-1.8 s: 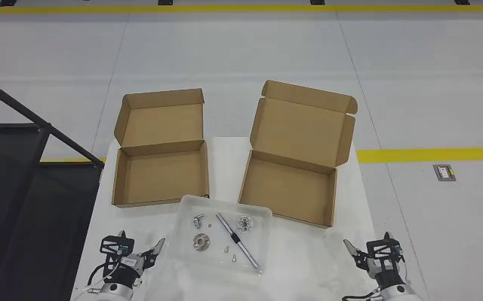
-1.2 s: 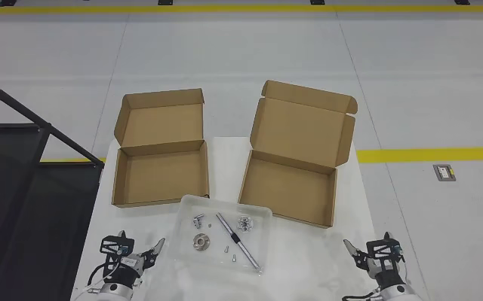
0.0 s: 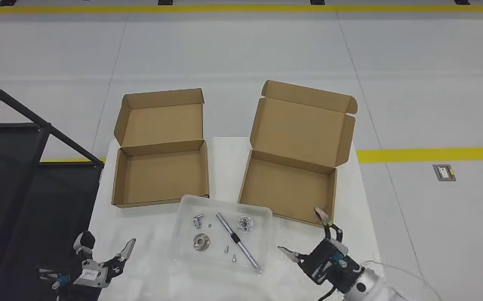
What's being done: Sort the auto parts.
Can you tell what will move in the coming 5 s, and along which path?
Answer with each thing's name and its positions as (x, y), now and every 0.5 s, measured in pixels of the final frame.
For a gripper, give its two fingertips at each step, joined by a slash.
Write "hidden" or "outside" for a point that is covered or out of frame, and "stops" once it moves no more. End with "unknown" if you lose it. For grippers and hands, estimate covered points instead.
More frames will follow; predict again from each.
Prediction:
round silver hub with holes: (244, 223) (244, 223) (244, 223) (244, 223) (244, 223) (244, 223) (244, 223) (244, 223) (244, 222) (244, 221) (242, 212)
robot's right gripper: (277, 251)/(317, 206) (226, 287)/(241, 221) (225, 293)/(237, 231) (213, 274)/(228, 220) (213, 274)/(228, 220) (213, 274)/(228, 220) (224, 261)/(246, 217) (230, 246)/(254, 209) (230, 241)/(252, 209) (235, 232)/(247, 215) (226, 232)/(238, 214)

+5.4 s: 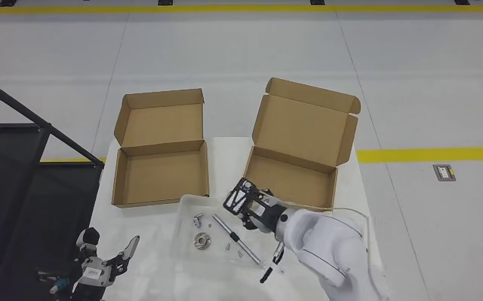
round silver hub with holes: (239, 199) (241, 185) (250, 177) hidden hidden hidden (269, 168) stops
robot's right gripper: (231, 211)/(246, 189) (235, 201)/(251, 179) (246, 171)/(264, 162) (256, 169)/(273, 161) (257, 170)/(278, 162) (246, 167)/(280, 154) (242, 174)/(276, 155) (227, 233)/(253, 191) (220, 244)/(243, 198) (214, 253)/(236, 212) (222, 248)/(234, 228)

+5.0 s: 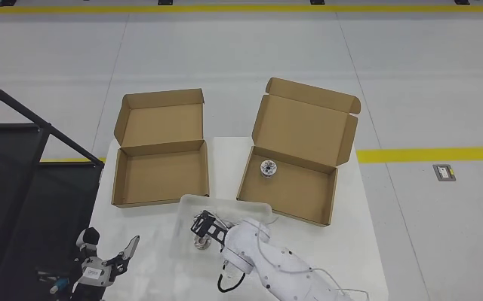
metal rod with black band: (238, 240) (238, 240) (238, 240) (242, 215) (247, 190) (258, 176) (280, 177) (291, 180) (294, 184) stops
robot's right gripper: (222, 248)/(234, 228) (226, 243)/(238, 227) (229, 239)/(235, 231) (223, 230)/(224, 229) (226, 202)/(227, 201) (244, 173)/(245, 172) (272, 168)/(273, 167) (292, 180)/(293, 180) (295, 182)/(296, 181) (295, 184)/(296, 183) (291, 183)/(298, 180)

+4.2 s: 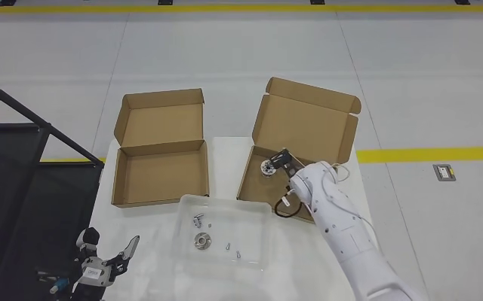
small silver bolt: (228, 247) (228, 247) (228, 247) (228, 247) (228, 247) hidden hidden hidden hidden hidden (243, 197)
robot's right gripper: (293, 184)/(294, 183) (293, 186)/(298, 183) (291, 183)/(301, 179) (281, 180)/(295, 172) (238, 222)/(249, 203) (223, 246)/(232, 226) (222, 255)/(230, 235) (224, 256)/(232, 237) (226, 253)/(231, 241) (224, 238)/(225, 236) (230, 210)/(232, 208)

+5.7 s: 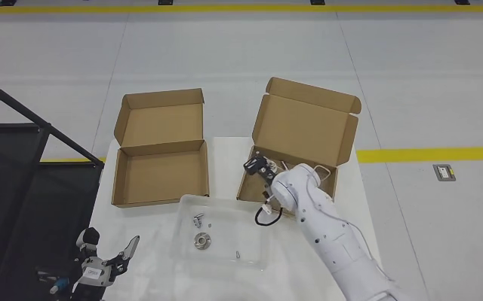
robot's right gripper: (268, 188)/(270, 186) (272, 191)/(275, 189) (270, 193)/(278, 187) (268, 183)/(277, 178) (246, 215)/(256, 198) (229, 253)/(240, 210) (231, 258)/(236, 210) (236, 255)/(234, 216) (238, 257)/(233, 231) (240, 262)/(232, 235) (239, 263)/(234, 242)

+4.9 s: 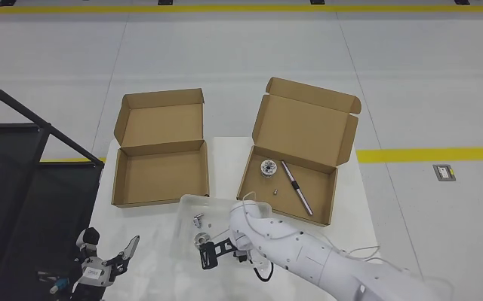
robot's right gripper: (239, 262)/(234, 241) (239, 263)/(235, 243) (238, 260)/(235, 245) (237, 257)/(235, 248) (228, 235)/(227, 232) (252, 203)/(253, 200) (279, 200)/(280, 197) (282, 198)/(283, 196) (281, 195)/(282, 193) (279, 196)/(284, 190) (279, 197)/(286, 186)

